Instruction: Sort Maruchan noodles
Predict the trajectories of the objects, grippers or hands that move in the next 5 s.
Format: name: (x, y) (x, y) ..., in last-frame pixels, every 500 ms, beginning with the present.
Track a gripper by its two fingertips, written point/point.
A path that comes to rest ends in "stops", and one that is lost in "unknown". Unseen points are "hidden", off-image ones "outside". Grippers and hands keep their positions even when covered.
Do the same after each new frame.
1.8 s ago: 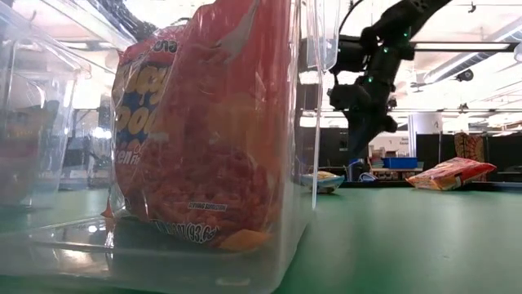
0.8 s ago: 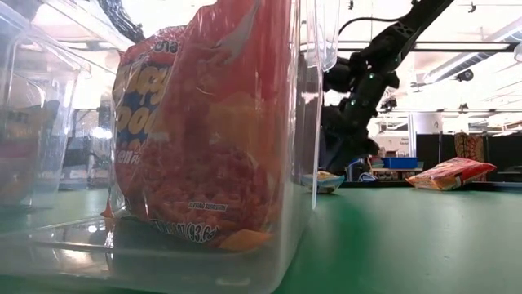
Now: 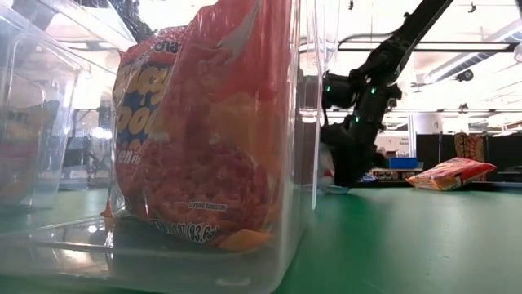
blue and yellow noodle packet: (318, 173) (316, 172) (316, 173) (315, 173) (314, 173) (314, 173) (312, 169) (306, 140) hidden hidden hidden
right gripper: (340, 190)/(334, 187) (340, 191)/(334, 188) (340, 192)/(334, 188) (339, 192)/(334, 188) (339, 193)/(334, 189) (344, 189)/(340, 185) (358, 179)/(355, 176) (380, 171)/(377, 168) (384, 161)/(381, 158) (400, 168)/(398, 166) (402, 172)/(400, 170)
left gripper: (303, 187)/(306, 155) (305, 186)/(308, 158) (306, 182)/(308, 162) (306, 179)/(308, 166) (307, 176)/(308, 168) (306, 176)/(308, 168) (304, 172)/(306, 164) (297, 143)/(298, 135) (265, 114)/(267, 108) (241, 78)/(242, 71) (228, 57)/(230, 51)

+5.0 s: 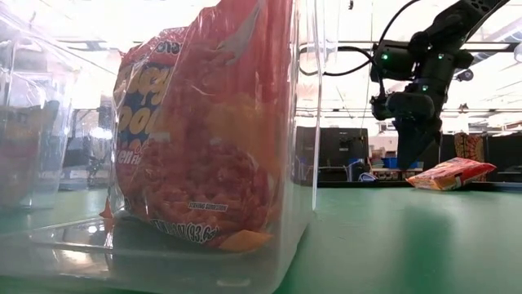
red and orange noodle packet: (450, 174) (450, 174) (450, 174) (450, 174) (450, 174) (450, 174) (451, 174) (452, 175) (452, 175) (452, 175) (430, 167)
right gripper: (402, 172)/(400, 170) (402, 172)/(400, 170) (402, 172)/(400, 170) (405, 144)/(403, 141) (439, 158)/(442, 155) (434, 176)/(447, 170) (437, 172)/(449, 168) (437, 170)/(446, 165) (431, 171)/(447, 163) (437, 171)/(450, 165) (416, 181)/(427, 168)
left gripper: (228, 57)/(230, 51) (228, 57)/(232, 50) (228, 57)/(234, 49) (228, 57)/(235, 49) (237, 82)/(243, 73) (245, 114)/(251, 106) (250, 136)/(257, 127) (253, 143)/(259, 135) stops

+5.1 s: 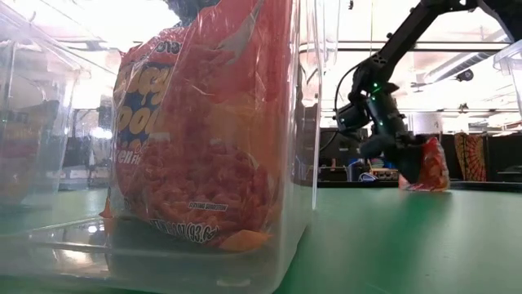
red and orange noodle packet: (426, 165) (402, 180) (401, 180) (413, 180) (360, 181) (315, 182) (321, 183) (321, 182) (321, 180) (310, 180) (300, 180)
right gripper: (412, 183)/(423, 169) (372, 173)/(377, 169) (358, 168)/(365, 165) (396, 177)/(402, 171) (346, 177)/(353, 172) (309, 175)/(316, 171) (326, 176)/(333, 171) (339, 181)/(339, 176) (352, 187)/(345, 181) (342, 187)/(336, 182) (330, 187)/(325, 183)
left gripper: (253, 143)/(259, 135) (253, 143)/(259, 135) (253, 143)/(259, 135) (253, 143)/(259, 135) (253, 145)/(259, 136) (251, 151)/(258, 140) (249, 162)/(254, 147) (255, 172)/(260, 153) (261, 181)/(265, 159) (271, 186)/(275, 160) (279, 188)/(283, 161)

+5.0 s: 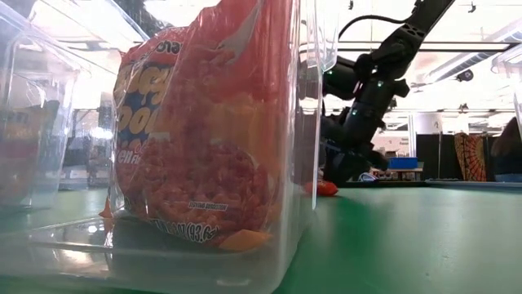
red and orange noodle packet: (300, 180) (303, 179) (303, 179) (303, 178) (303, 176) (306, 173) (308, 137) hidden hidden hidden hidden
right gripper: (330, 187)/(325, 183) (336, 191)/(329, 186) (337, 192)/(330, 186) (337, 192)/(330, 186) (337, 192)/(330, 186) (356, 177)/(351, 171) (364, 153)/(360, 147) (395, 156)/(391, 150) (427, 133)/(423, 129) (330, 37)/(322, 39) (328, 7)/(325, 21)
left gripper: (279, 188)/(283, 161) (286, 188)/(289, 162) (288, 187)/(291, 163) (290, 183)/(293, 166) (292, 178)/(294, 170) (294, 176)/(295, 167) (294, 140)/(295, 132) (265, 98)/(267, 90) (257, 61)/(259, 53) (265, 33)/(267, 24) (281, 20)/(283, 12)

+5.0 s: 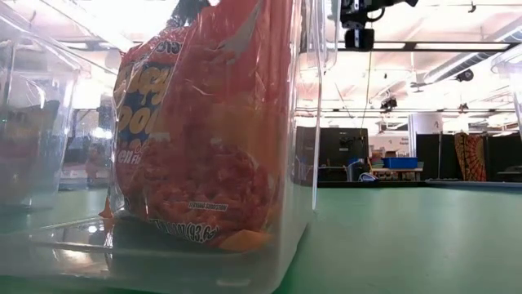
red and orange noodle packet: hidden (325, 12) (316, 10) hidden hidden hidden hidden hidden hidden (322, 2) (333, 20)
right gripper: (328, 7)/(325, 21) (338, 5)/(336, 24) (331, 3)/(329, 20) (321, 2)/(320, 12) (322, 2)/(321, 11) (315, 1)/(314, 7) (312, 0)/(310, 4) (312, 0)/(310, 4) (318, 1)/(316, 6) (332, 1)/(330, 7) (346, 10)/(346, 19)
left gripper: (281, 20)/(283, 12) (294, 18)/(295, 10) (290, 15)/(291, 7) outside outside outside outside outside outside outside (273, 29)/(273, 12)

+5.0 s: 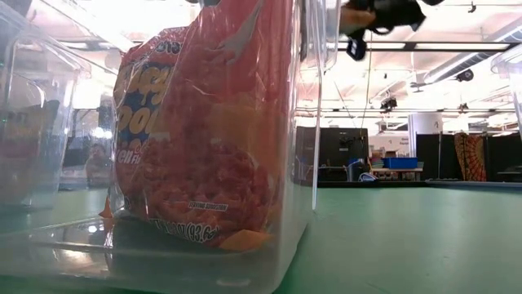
red and orange noodle packet: (333, 20) (351, 60) (346, 42) (343, 26) (330, 11) (324, 6) (323, 4) (323, 6) (322, 10) (327, 9) hidden
right gripper: (346, 10)/(346, 19) (345, 52)/(351, 56) (339, 30)/(346, 35) (331, 15)/(338, 20) (322, 2)/(329, 6) outside outside outside (320, 0)/(326, 4) (329, 4)/(335, 7) (347, 13)/(352, 14)
left gripper: (273, 29)/(273, 12) (281, 49)/(281, 29) (290, 45)/(290, 24) (298, 39)/(298, 18) (304, 32)/(304, 11) (308, 25)/(308, 6) (310, 20)/(310, 5) (310, 17)/(310, 7) (310, 18)/(310, 10) (309, 17)/(309, 9) (292, 15)/(292, 7)

